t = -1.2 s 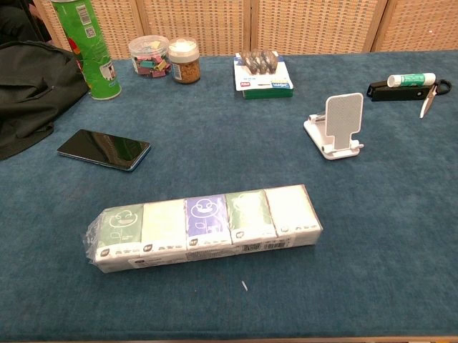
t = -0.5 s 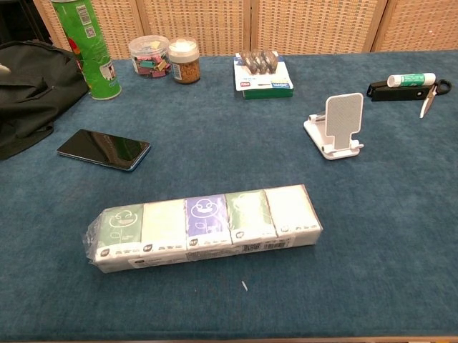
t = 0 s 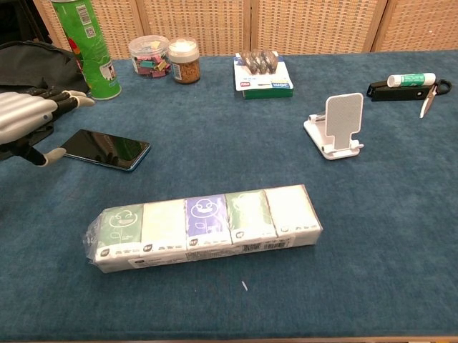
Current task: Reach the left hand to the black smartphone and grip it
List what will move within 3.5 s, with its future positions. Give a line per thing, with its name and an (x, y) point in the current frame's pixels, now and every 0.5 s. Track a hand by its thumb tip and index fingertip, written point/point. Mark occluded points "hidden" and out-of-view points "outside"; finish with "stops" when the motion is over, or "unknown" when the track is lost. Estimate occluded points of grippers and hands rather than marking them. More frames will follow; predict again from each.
black smartphone with teal back: (104, 149) (104, 149) (104, 149) (106, 149) (107, 149) (107, 147) (115, 138) (132, 126)
left robot hand: (64, 151)/(94, 103) (74, 163)/(104, 116) (81, 158)/(109, 114) (82, 157)/(110, 120) (80, 161)/(107, 120) (81, 157)/(109, 124) (85, 137)/(112, 120) (115, 105)/(135, 59)

